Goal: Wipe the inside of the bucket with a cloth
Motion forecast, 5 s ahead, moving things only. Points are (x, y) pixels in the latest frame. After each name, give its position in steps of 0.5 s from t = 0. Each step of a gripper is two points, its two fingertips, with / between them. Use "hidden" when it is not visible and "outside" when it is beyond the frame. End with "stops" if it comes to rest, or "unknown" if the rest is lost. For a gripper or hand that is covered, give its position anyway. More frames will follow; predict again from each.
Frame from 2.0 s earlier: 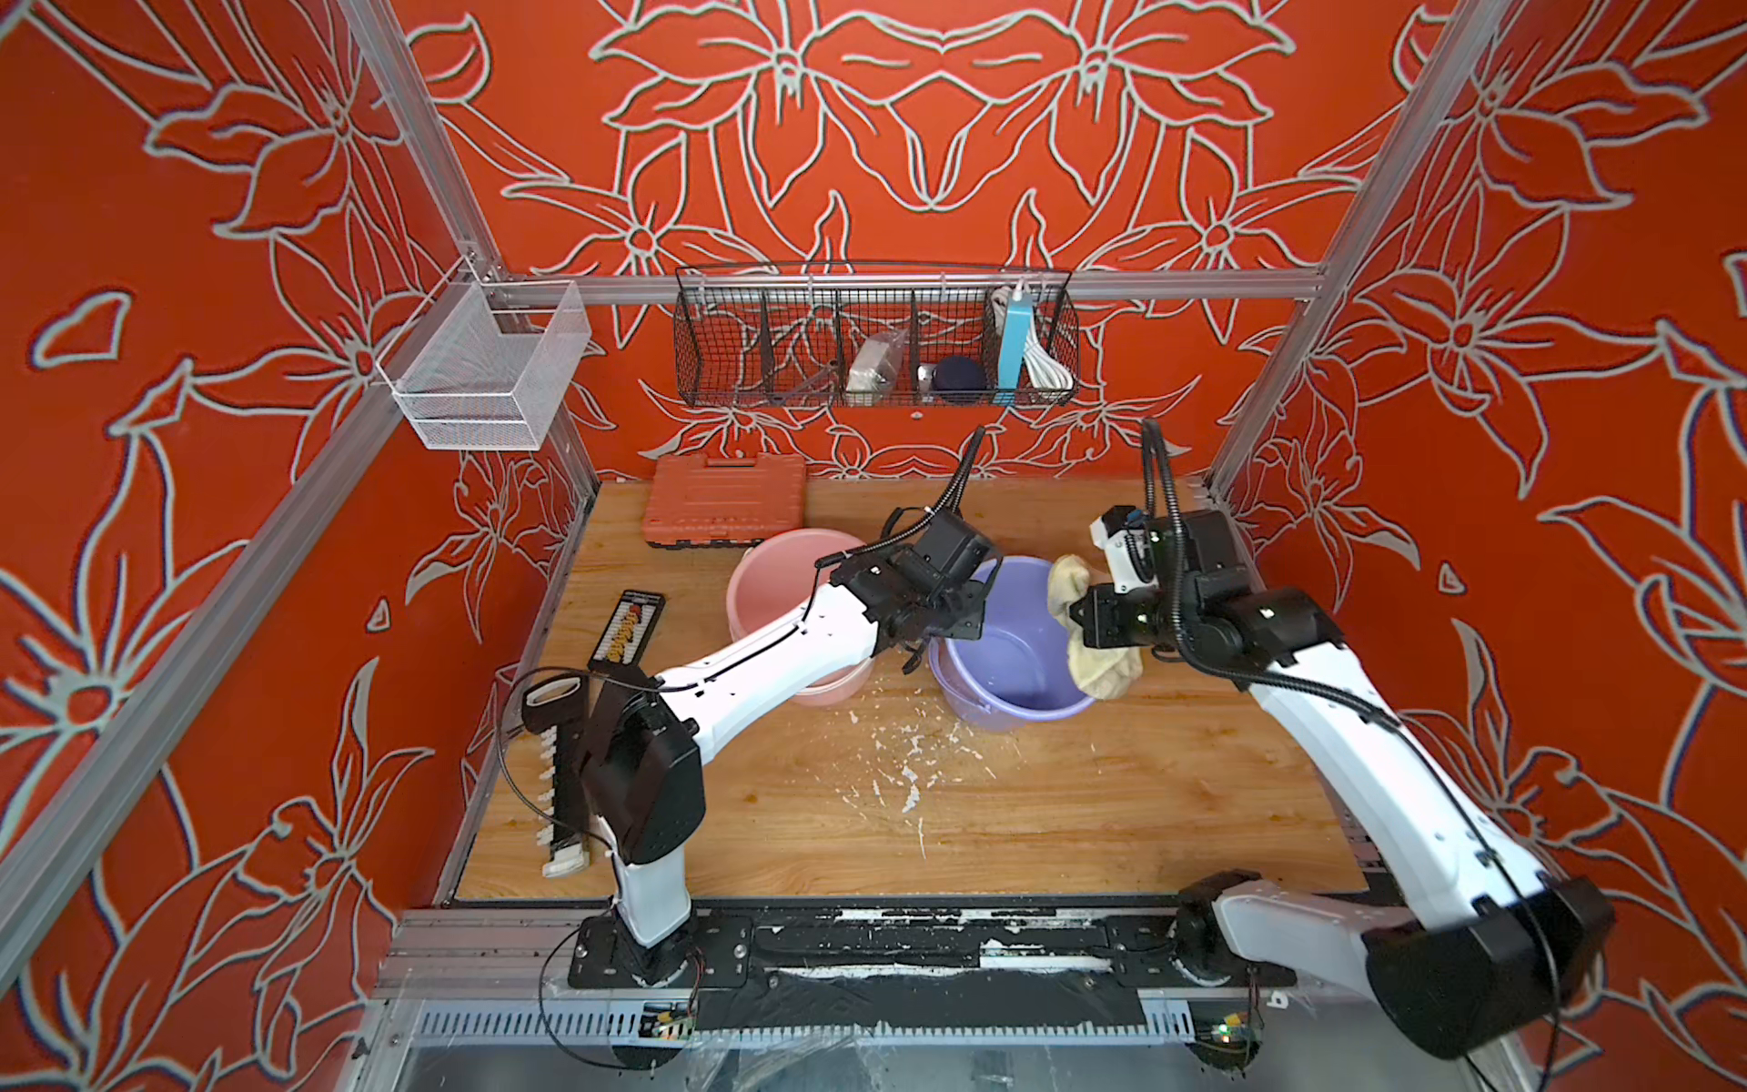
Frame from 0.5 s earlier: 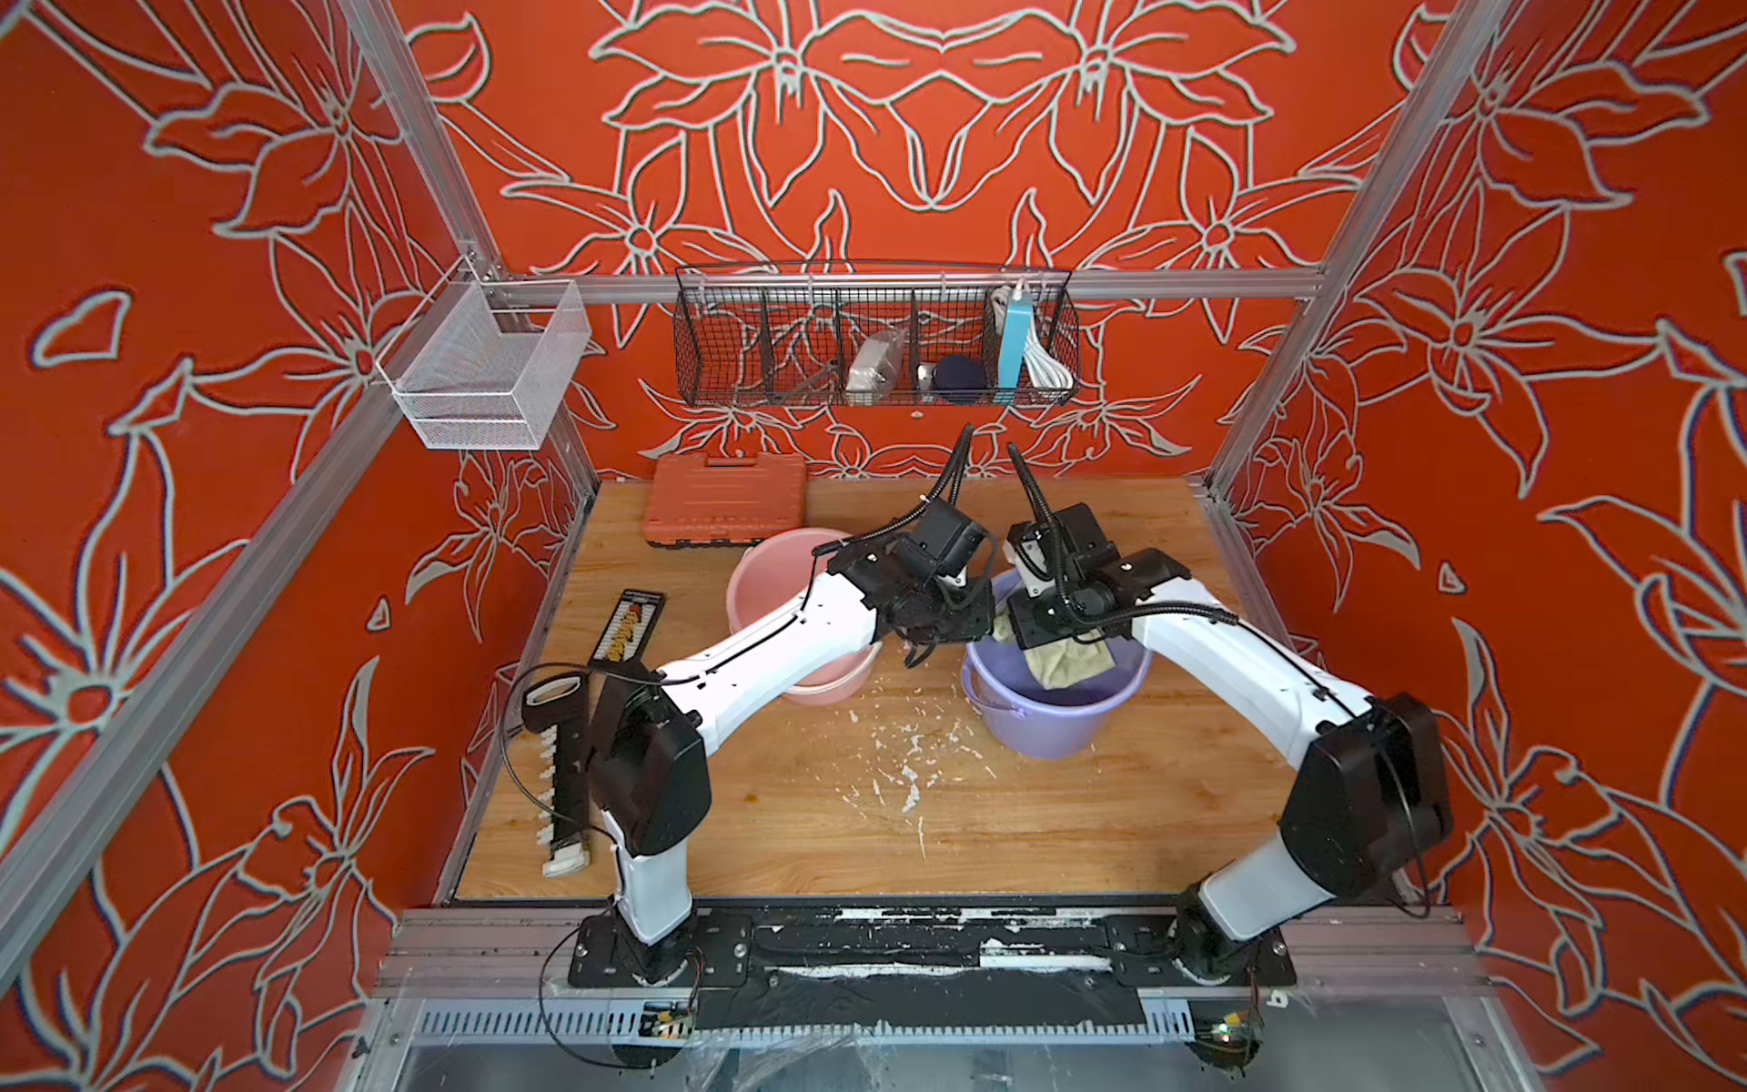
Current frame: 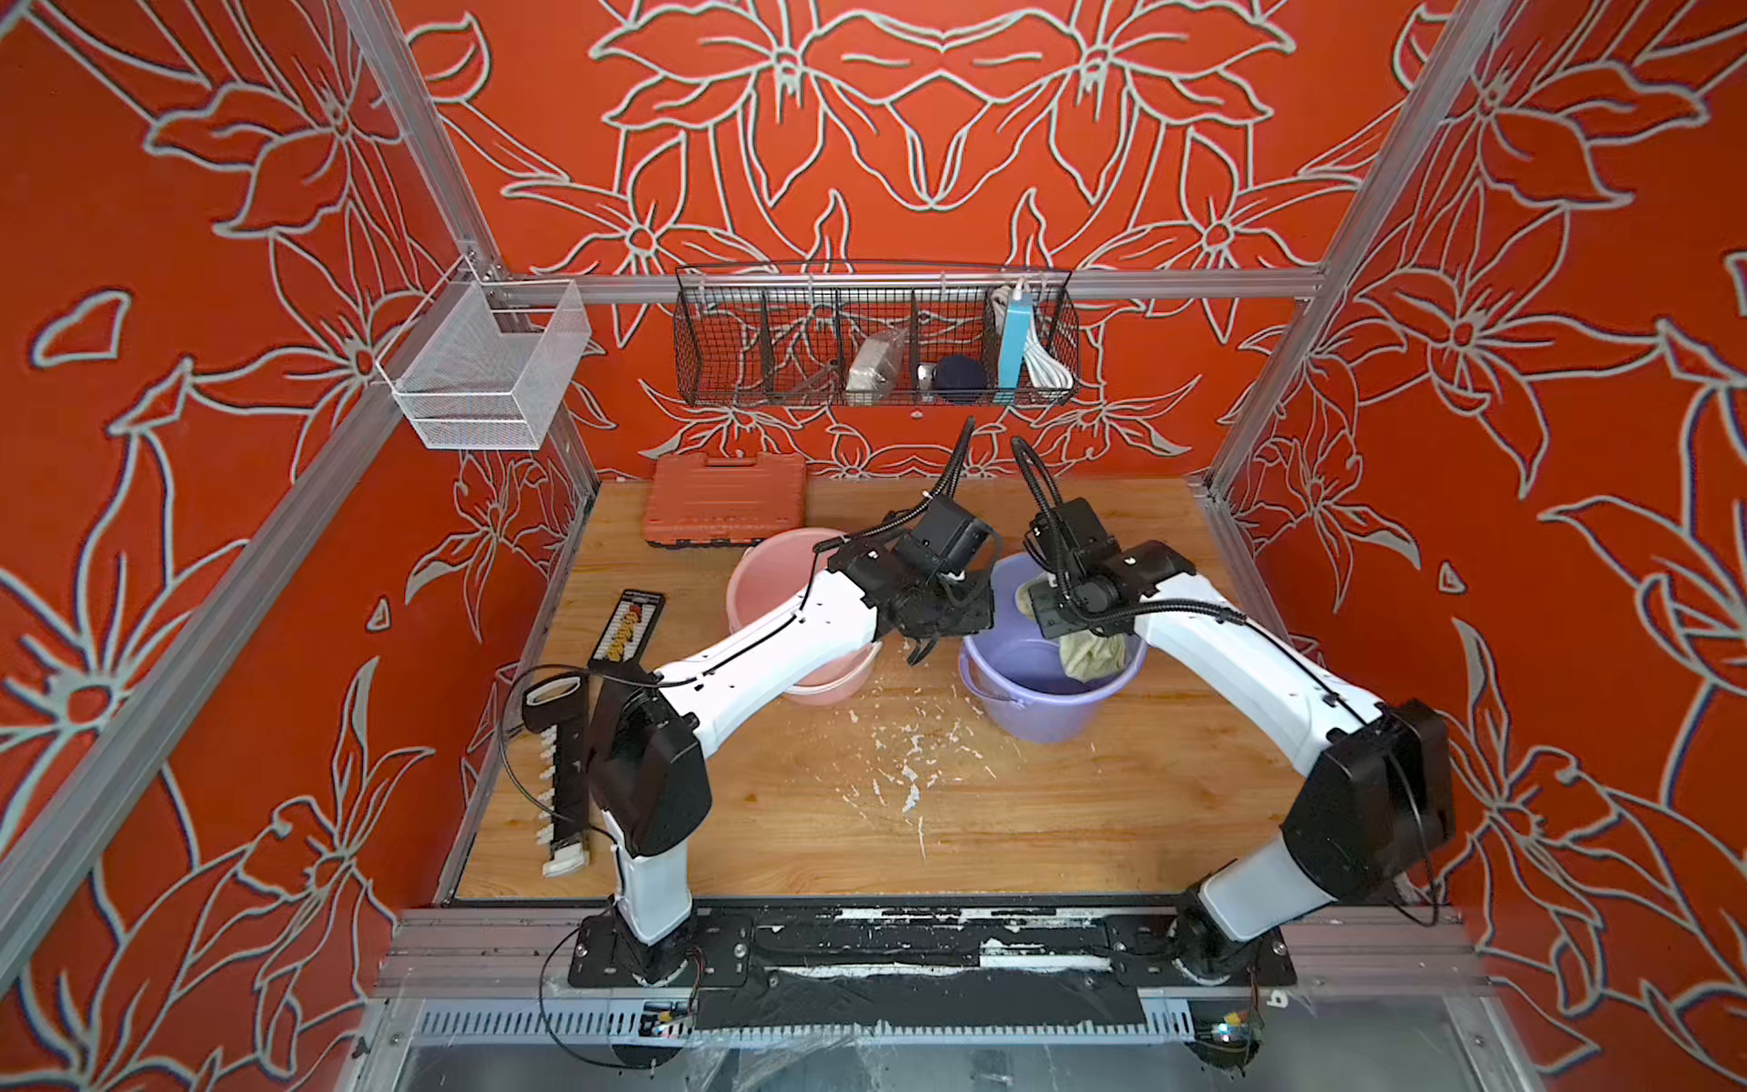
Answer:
purple bucket: (1048, 647) (1037, 655) (1026, 663) (1016, 647) (1006, 632) (994, 627) (996, 634) (995, 629) (983, 621) stops
pale yellow cloth: (1081, 636) (1073, 655) (1016, 672) hidden hidden (961, 636) (980, 644) hidden hidden hidden (978, 660)
robot's left gripper: (977, 617)/(982, 616) (967, 616)/(973, 616) (962, 621)/(967, 621) (953, 621)/(959, 620) (952, 621)/(957, 619) (936, 623)/(942, 621) (938, 629)/(943, 628) (941, 624)/(947, 622) (926, 637)/(932, 635) (915, 641)/(921, 639) (910, 633)/(916, 633)
robot's right gripper: (1063, 607)/(1066, 606) (1055, 637)/(1058, 636) (1009, 671)/(1011, 670) (1019, 657)/(1022, 656) (1014, 663)/(1017, 662) (949, 667)/(952, 666) (982, 652)/(984, 651) (1022, 645)/(1025, 644) (960, 659)/(963, 658) (925, 677)/(927, 676) (976, 676)/(978, 674)

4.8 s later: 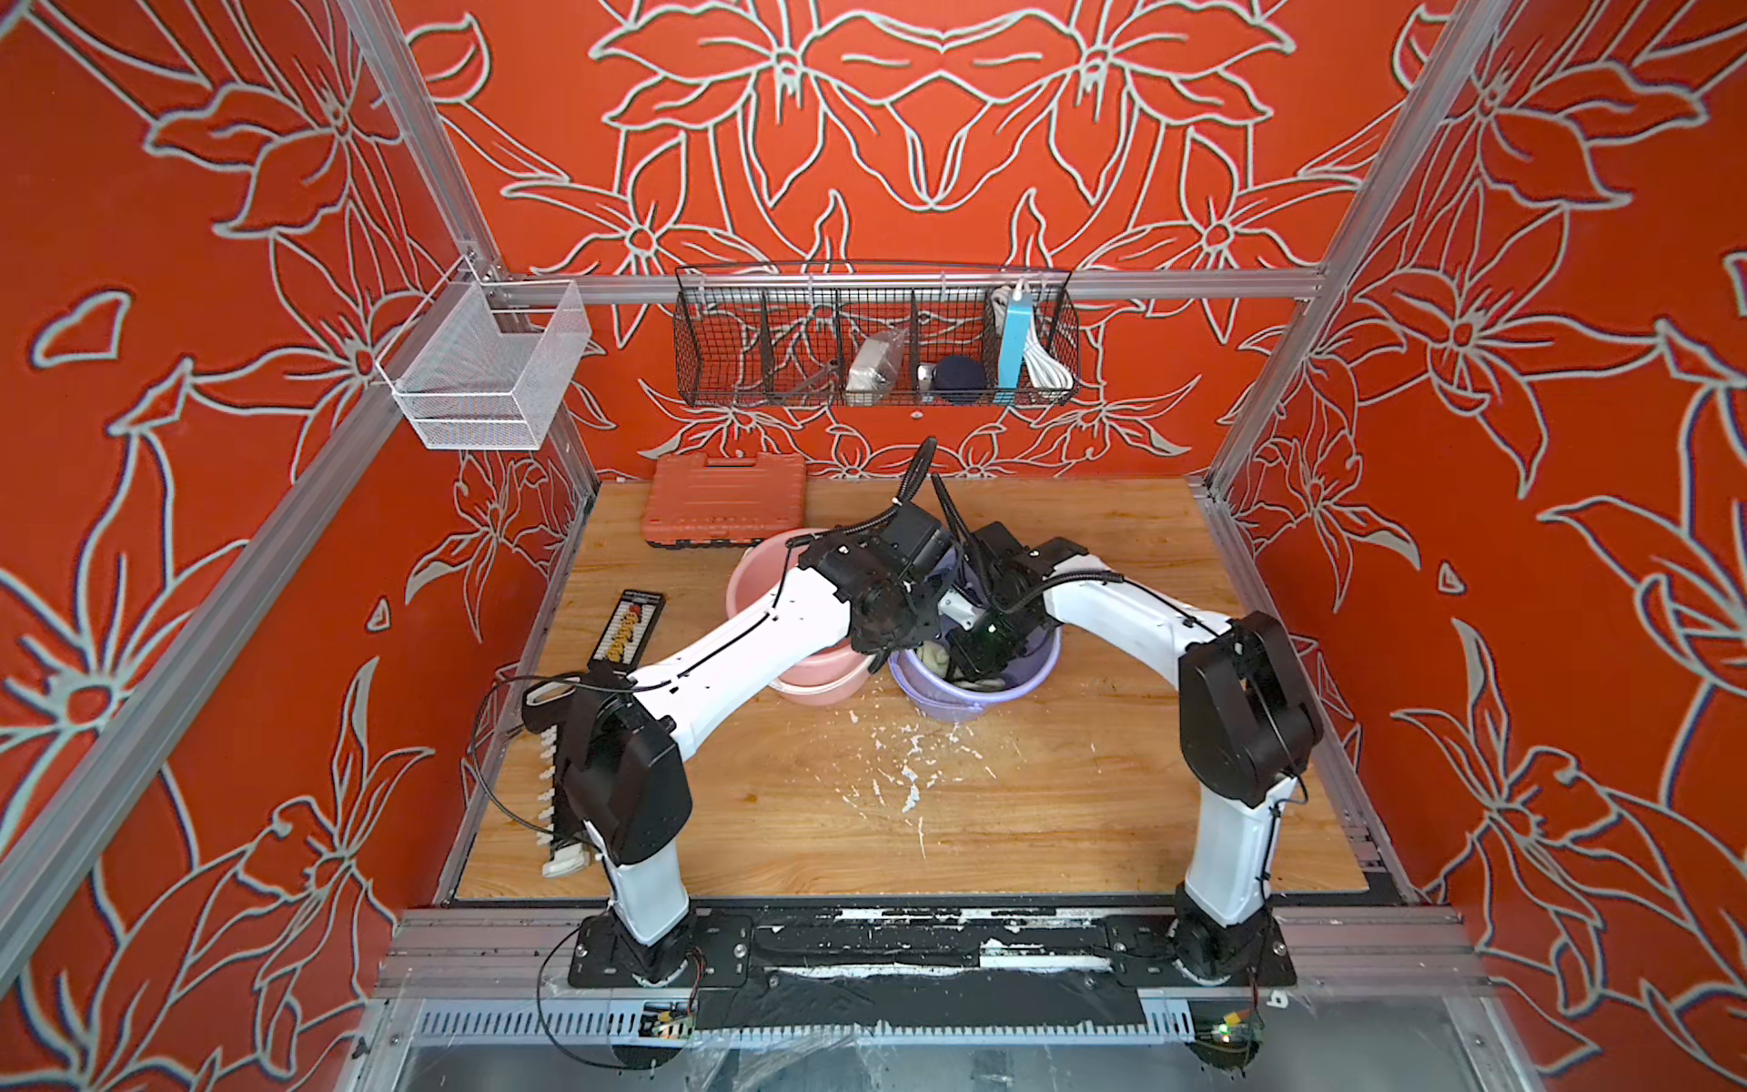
purple bucket: (974, 631) (988, 628) (1000, 637) (1011, 647) (1018, 651) (1018, 646) (1002, 636) (985, 637) (985, 645) (990, 649) (1006, 661)
pale yellow cloth: (958, 658) (1007, 663) (1007, 657) (1007, 651) (1006, 644) (1003, 636) (1018, 630) (1013, 659) (977, 680) (1017, 685) (1005, 639)
robot's left gripper: (910, 636)/(916, 635) (922, 628)/(928, 628) (944, 633)/(950, 633) (945, 659)/(951, 659) (951, 641)/(957, 641) (954, 642)/(960, 642) (924, 629)/(930, 629) (913, 628)/(919, 628) (920, 633)/(926, 634) (922, 634)/(928, 634) (932, 653)/(938, 653)
robot's right gripper: (948, 683)/(950, 682) (1021, 654)/(1024, 652) (1024, 622)/(1027, 621) (964, 618)/(967, 617) (1030, 594)/(1033, 593) (1028, 587)/(1032, 586) (1022, 577)/(1025, 575) (1040, 645)/(1043, 644) (946, 651)/(948, 651) (1046, 689)/(1049, 689) (1022, 609)/(1025, 609)

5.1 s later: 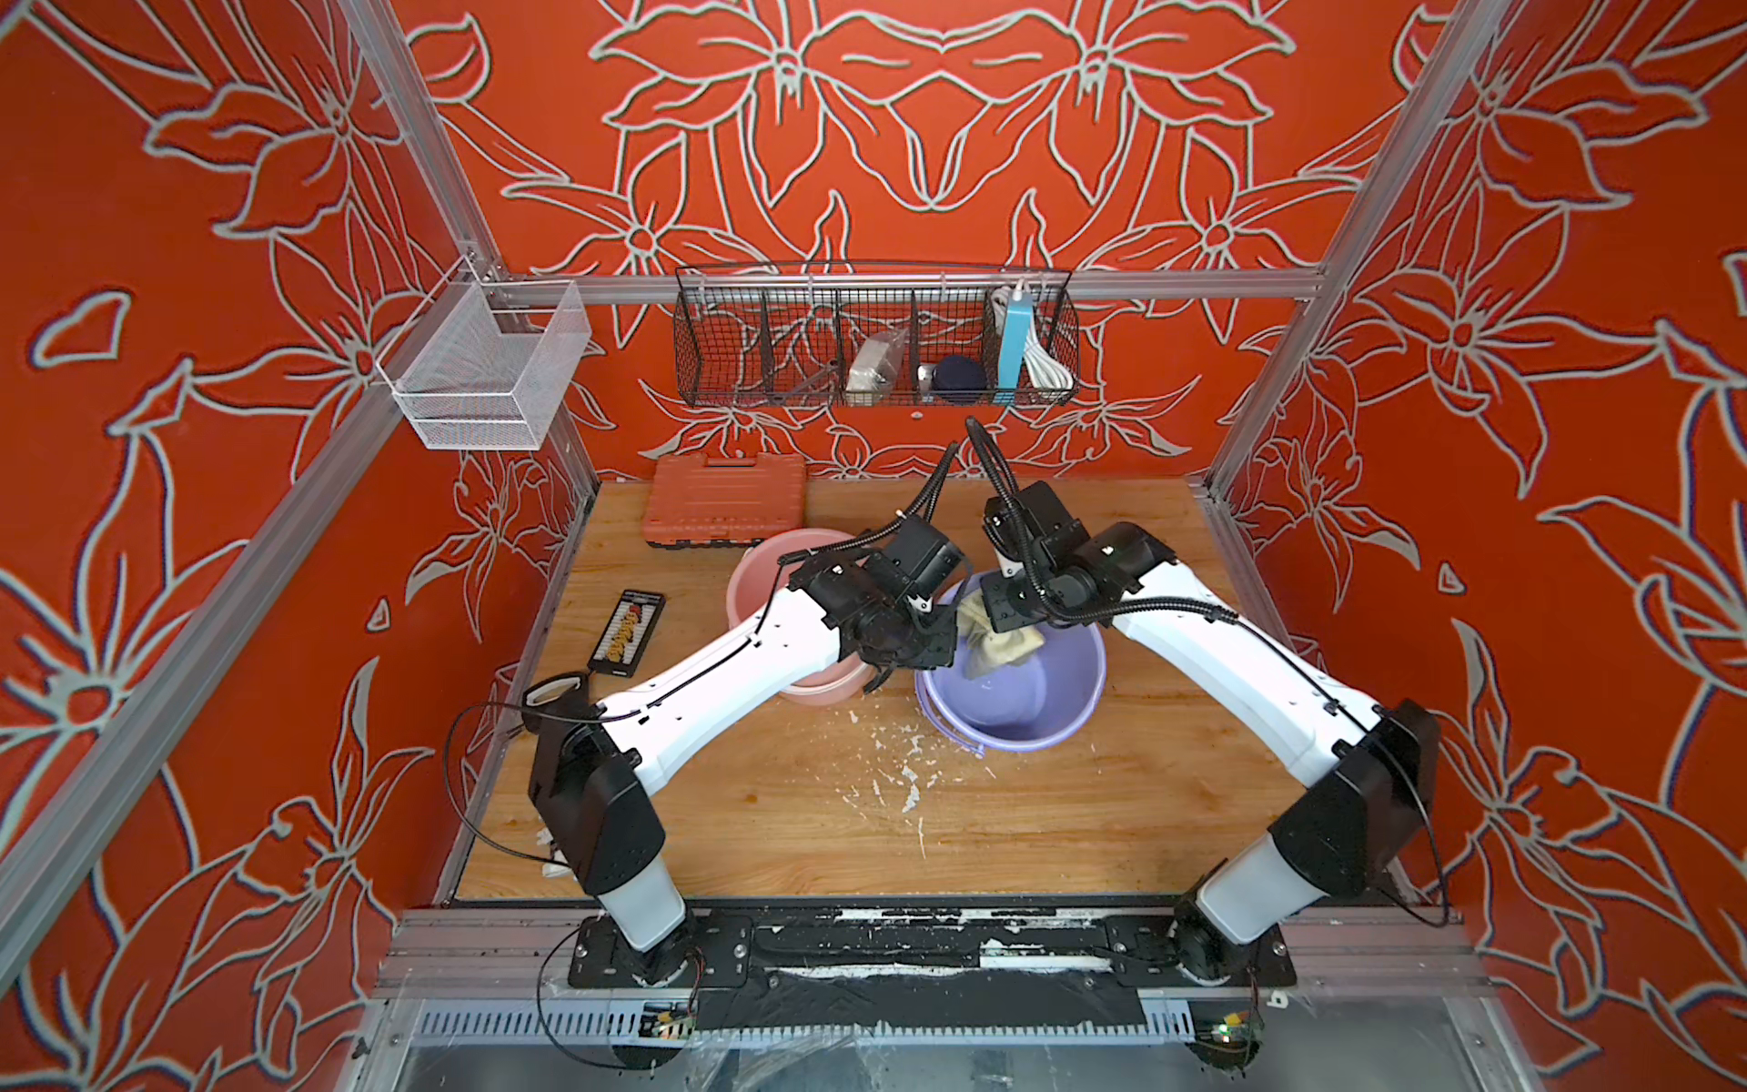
purple bucket: (1010, 663) (1010, 642) (1007, 644) (1007, 644) (1020, 642) (1020, 654) (1018, 651) (1012, 650) (999, 634) stops
pale yellow cloth: (999, 628) (1029, 612) (1111, 606) (1117, 590) (1052, 639) (1021, 658) (1013, 663) (1017, 668) hidden (958, 628) (980, 643)
robot's right gripper: (1001, 601)/(1004, 601) (1045, 584)/(1049, 584) (1155, 603)/(1159, 603) (1128, 579)/(1132, 579) (1040, 624)/(1044, 623) (1031, 633)/(1034, 632) (1013, 641)/(1016, 639) (1020, 661)/(1023, 660) (1014, 663)/(1017, 663) (938, 673)/(940, 672) (1009, 655)/(1012, 654)

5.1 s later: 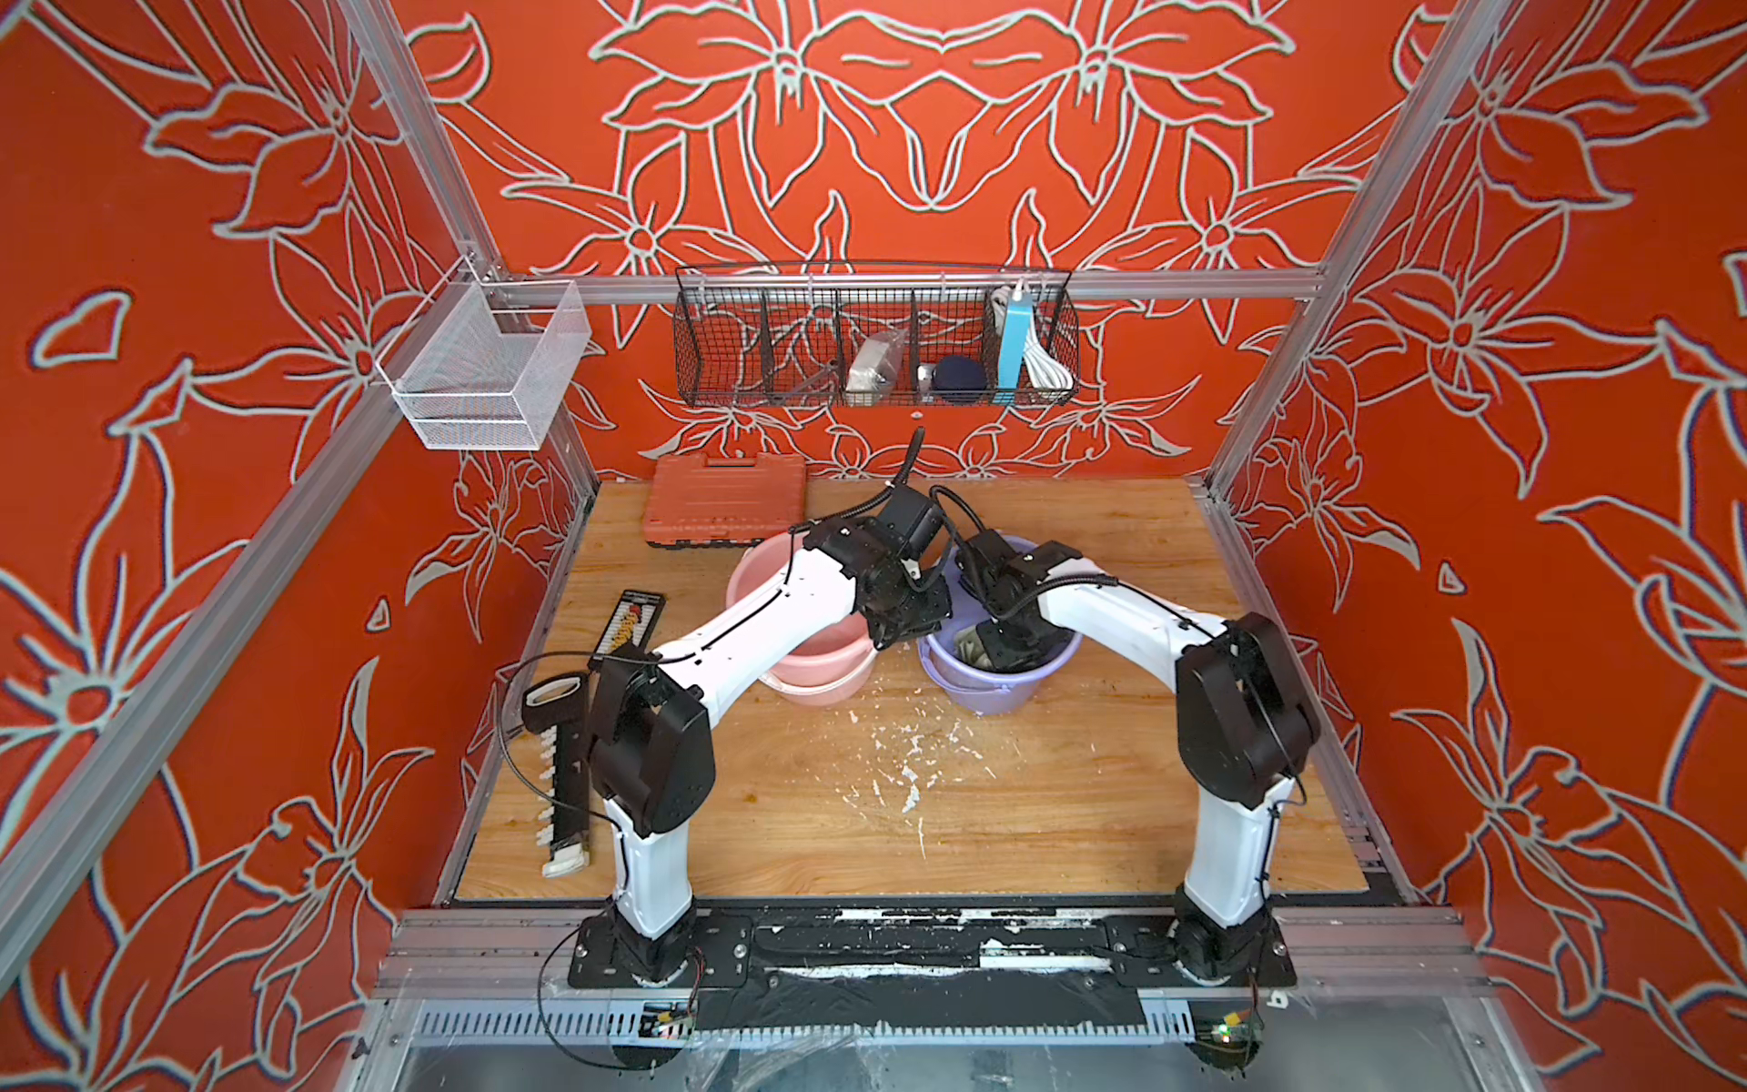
pale yellow cloth: (985, 647) hidden (953, 636) (1005, 622) (974, 612) (1020, 615) (1041, 630) (1025, 640) (1042, 611) (1065, 617) (1190, 647)
robot's left gripper: (935, 632)/(940, 630) (926, 627)/(932, 625) (925, 635)/(930, 633) (942, 643)/(947, 641) (932, 642)/(938, 641) (941, 620)/(947, 620) (941, 609)/(947, 609) (941, 608)/(947, 608) (940, 625)/(945, 625) (941, 599)/(946, 599) (954, 592)/(960, 592)
robot's right gripper: (1021, 654)/(1023, 653) (970, 671)/(972, 670) (939, 638)/(941, 637) (1020, 602)/(1023, 601) (964, 597)/(967, 597) (1024, 578)/(1027, 577) (1070, 620)/(1073, 619) (1054, 642)/(1057, 642) (1040, 562)/(1043, 562) (1095, 604)/(1099, 604) (1210, 641)/(1214, 643)

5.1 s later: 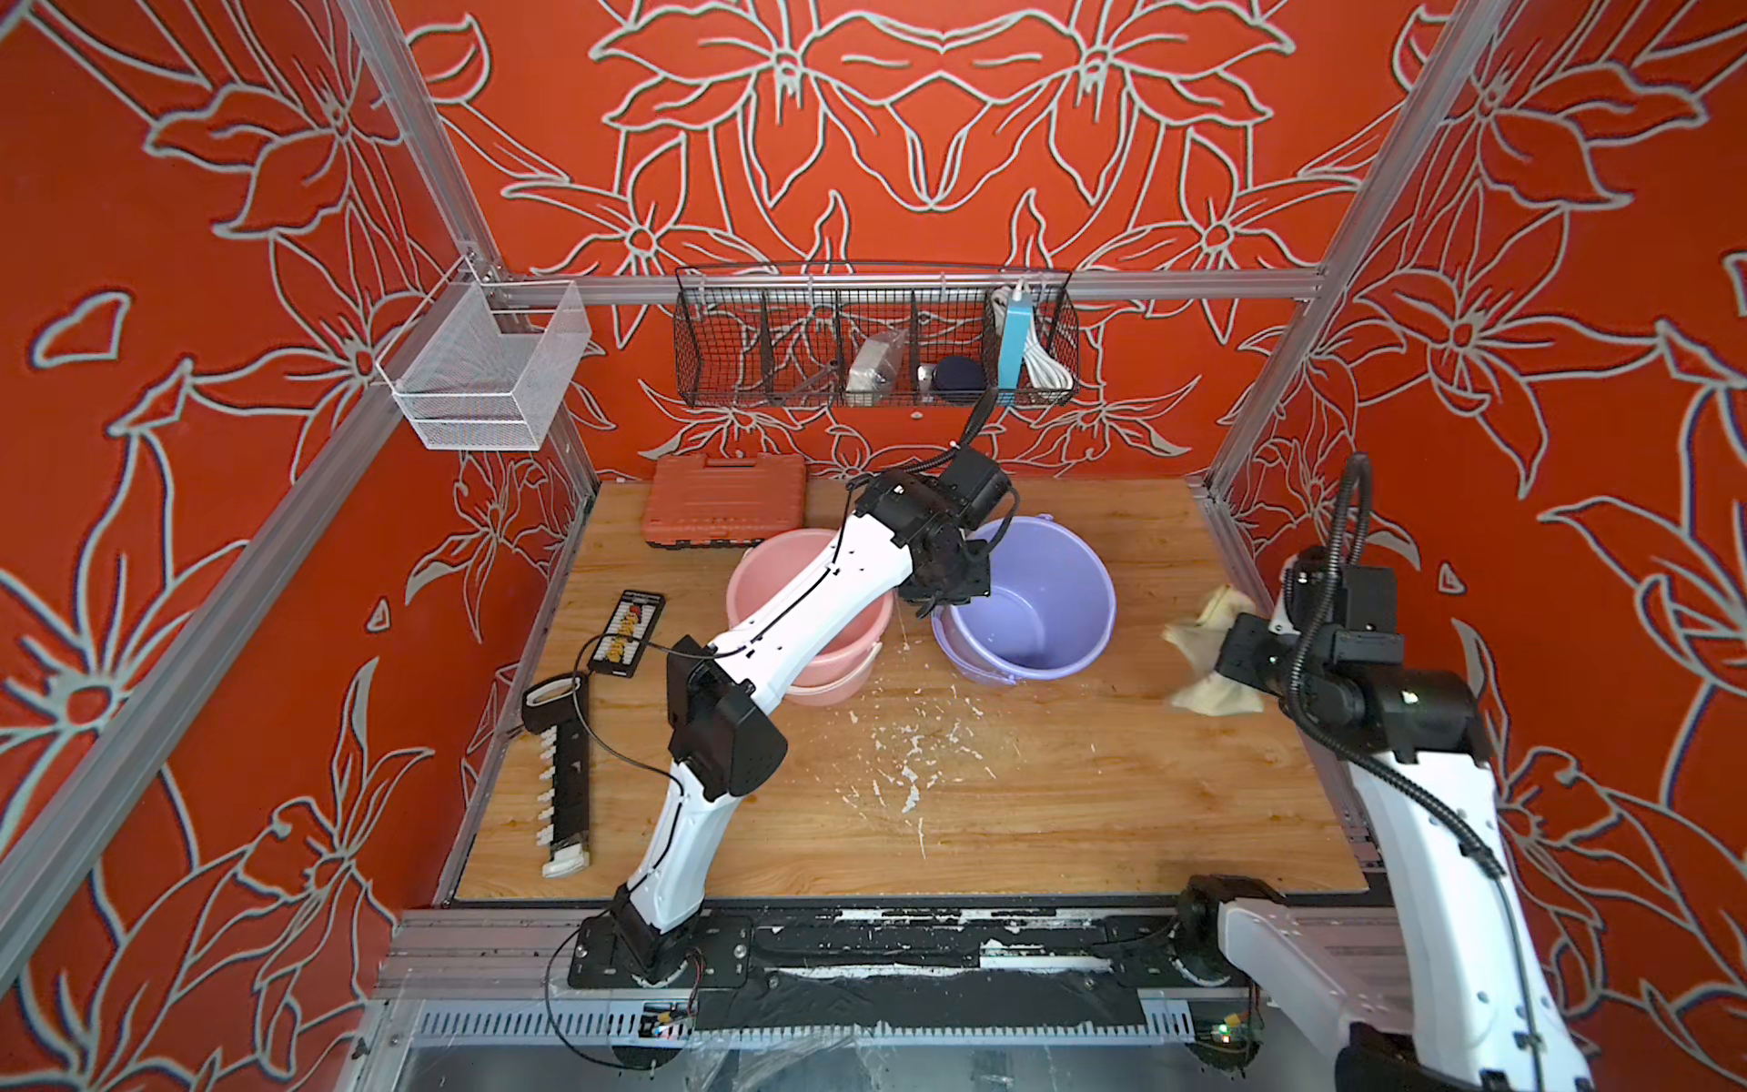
pink bucket: (808, 614) (808, 614) (808, 614) (808, 614) (808, 614) (808, 614) (815, 615) (823, 616) (852, 622) (891, 636) (900, 652)
pale yellow cloth: (1215, 652) (1215, 652) (1208, 641) (1202, 632) (1137, 589) (1056, 538) (1021, 550) (985, 563) (947, 585) (917, 627) (903, 665)
robot's left gripper: (954, 593)/(960, 592) (966, 599)/(971, 598) (976, 595)/(981, 593) (967, 596)/(1013, 583) (877, 569)/(948, 545) (723, 627)/(782, 581) (740, 652)/(776, 620) (757, 640)/(772, 627) (792, 638)/(798, 633) (815, 646)/(822, 644) (825, 663)/(833, 661)
robot's right gripper: (1241, 644)/(1246, 645) (1236, 646)/(1239, 648) (1229, 631)/(1233, 633) (1222, 627)/(1225, 629) (1174, 566)/(1177, 567) (1068, 526)/(1071, 526) (991, 547)/(994, 546) (975, 554)/(978, 554) (954, 563)/(958, 563) (914, 601)/(917, 600) (903, 647)/(905, 645)

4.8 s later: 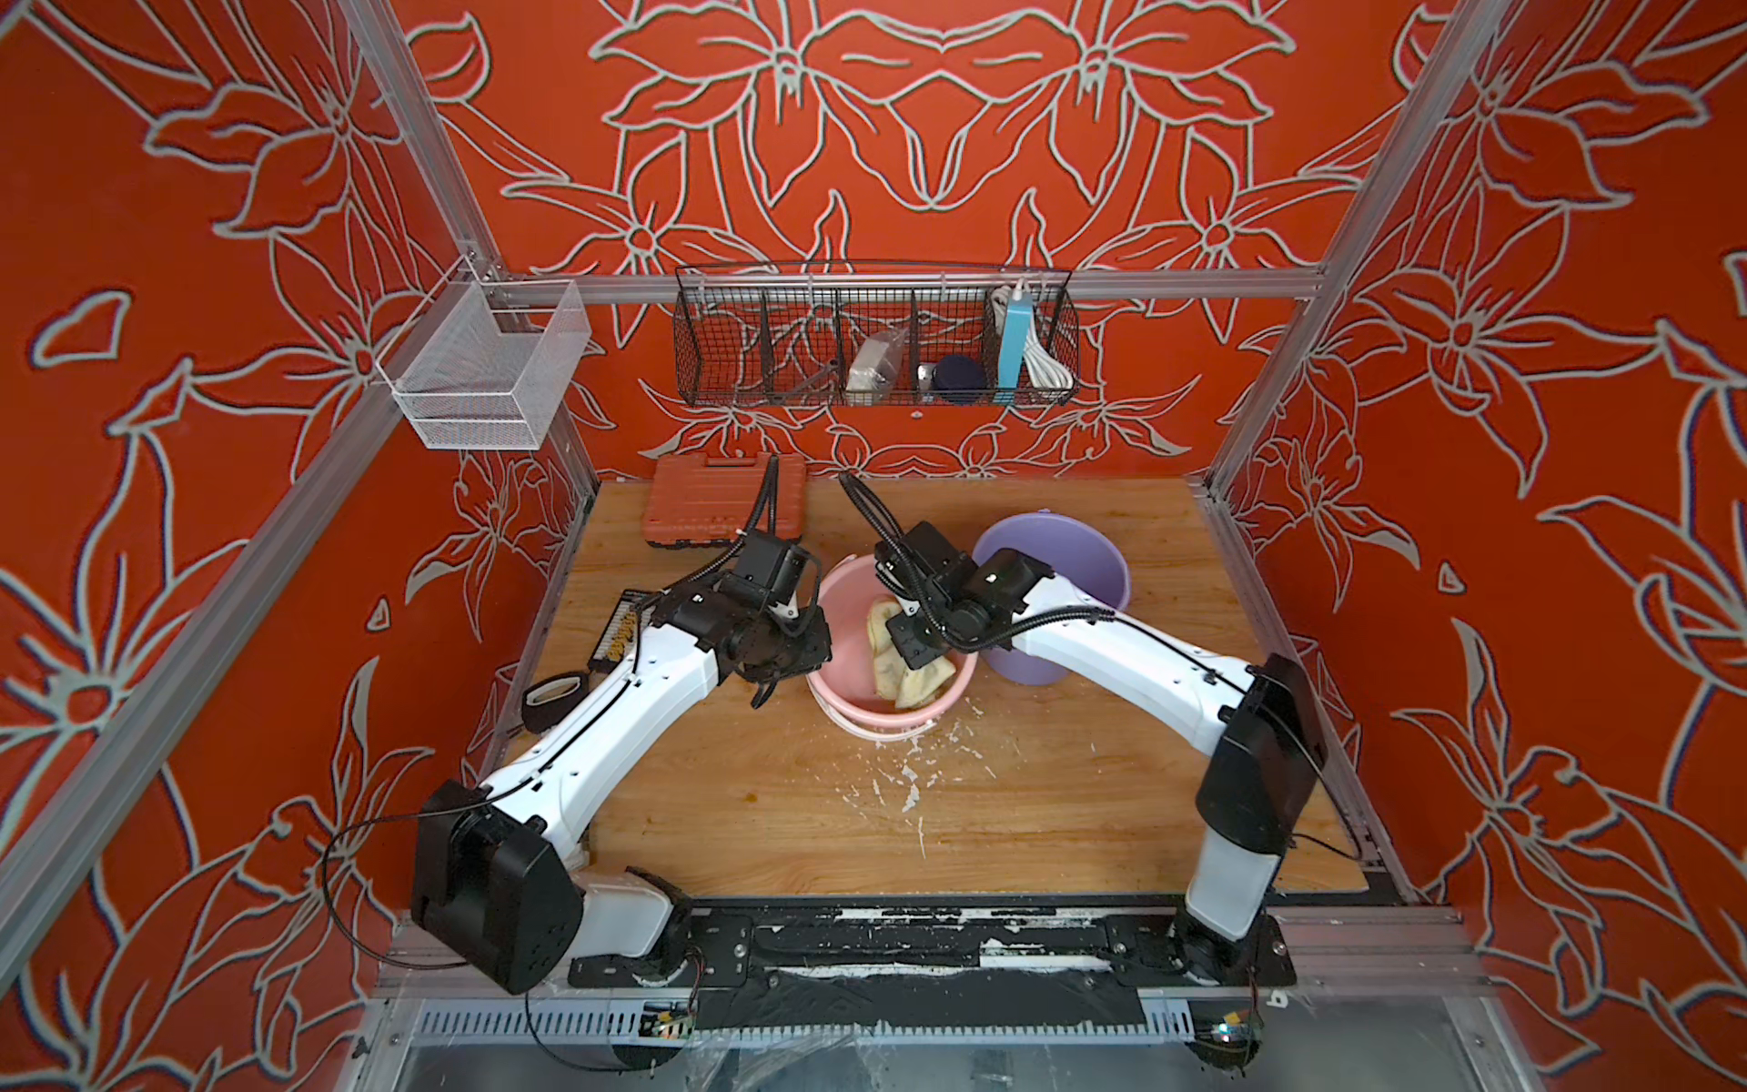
pale yellow cloth: (909, 658) (899, 672) (895, 675) (893, 668) (889, 661) (888, 655) (878, 654) (864, 658) (901, 663) (890, 661) (865, 658)
robot's right gripper: (909, 637)/(912, 636) (896, 651)/(898, 649) (904, 682)/(906, 680) (901, 658)/(903, 656) (905, 660)/(908, 659) (914, 660)/(917, 659) (895, 672)/(897, 671) (857, 687)/(860, 687) (930, 655)/(932, 653) (913, 677)/(915, 676) (853, 679)/(855, 679)

